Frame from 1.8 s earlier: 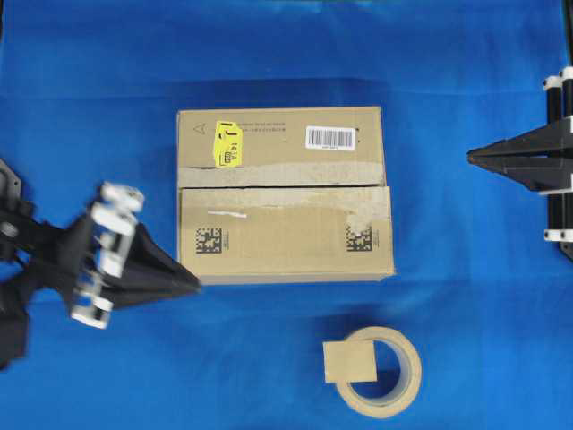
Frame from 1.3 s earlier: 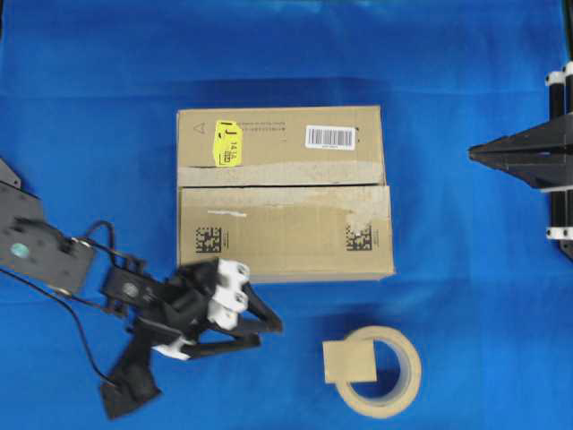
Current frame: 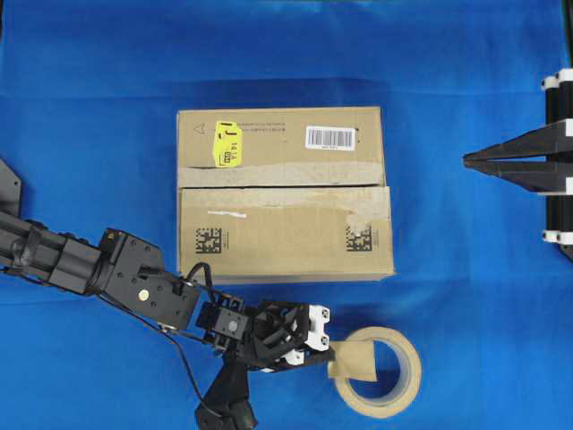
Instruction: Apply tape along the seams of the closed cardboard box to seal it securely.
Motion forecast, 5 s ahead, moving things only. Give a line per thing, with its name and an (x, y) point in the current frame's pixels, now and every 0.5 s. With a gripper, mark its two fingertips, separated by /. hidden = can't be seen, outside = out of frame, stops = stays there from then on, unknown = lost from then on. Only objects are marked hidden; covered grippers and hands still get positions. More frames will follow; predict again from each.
piece of tan tape: (352, 360) (358, 353) (354, 274) (295, 187) (282, 186) stops
robot's left gripper: (340, 366)/(337, 367) (352, 360)/(350, 360) (347, 278)/(345, 278) (290, 190)/(288, 191) (268, 193)/(266, 194) (267, 193)/(265, 194) (267, 193)/(265, 194) (267, 193)/(265, 194) (266, 191)/(264, 192) (263, 186)/(260, 187) (292, 171)/(255, 186)
robot's right gripper: (487, 171)/(486, 162) (483, 172)/(482, 163) (473, 176)/(472, 167) (467, 178)/(466, 169) (452, 182)/(451, 174) (405, 178)/(405, 170) (318, 196)/(319, 145) (292, 205)/(294, 167) stops

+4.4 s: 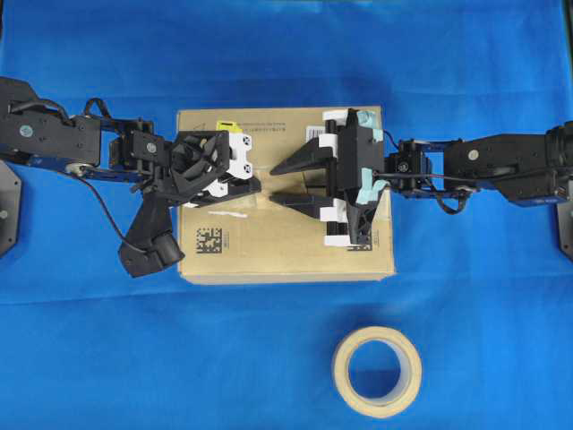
robot's left gripper: (263, 186)/(260, 187) (289, 173)/(253, 187) (293, 176)/(254, 187) (286, 179)/(244, 189) (280, 178)/(237, 186) (282, 165)/(245, 181) (279, 162)/(261, 190) (281, 183)/(281, 187) (283, 183)/(282, 187) (267, 175)/(266, 178) (262, 184)/(261, 188)
robot's right gripper: (292, 206)/(294, 170) (292, 206)/(294, 170) (293, 206)/(295, 170) (294, 206)/(296, 170) (296, 206)/(298, 171) (300, 207)/(302, 171) (315, 179)/(316, 156) (292, 167)/(292, 161) (283, 182)/(284, 176) (305, 188)/(305, 182) (318, 188)/(318, 181)

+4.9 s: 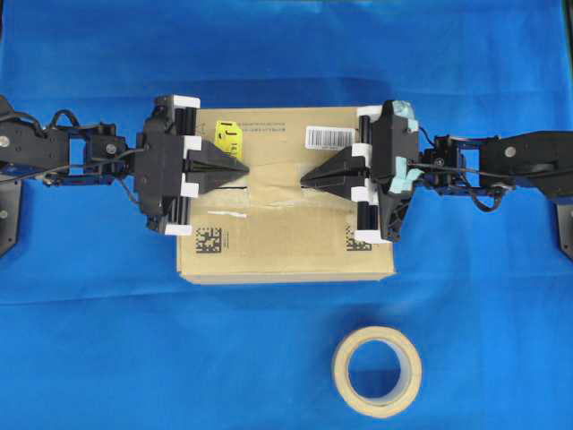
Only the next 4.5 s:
robot's left gripper: (253, 172)/(253, 176) (286, 204)/(285, 208) (277, 205)/(277, 209) (251, 200)/(250, 204) (263, 205)/(263, 209) (177, 189)/(176, 194) (94, 185)/(94, 189) (95, 193)/(94, 197) stops
robot's right gripper: (322, 187)/(322, 181) (289, 187)/(290, 181) (287, 200)/(288, 193) (319, 201)/(320, 194) (331, 194)/(331, 187) (438, 183)/(437, 175) (488, 195)/(487, 188) (486, 202)/(485, 195) stops

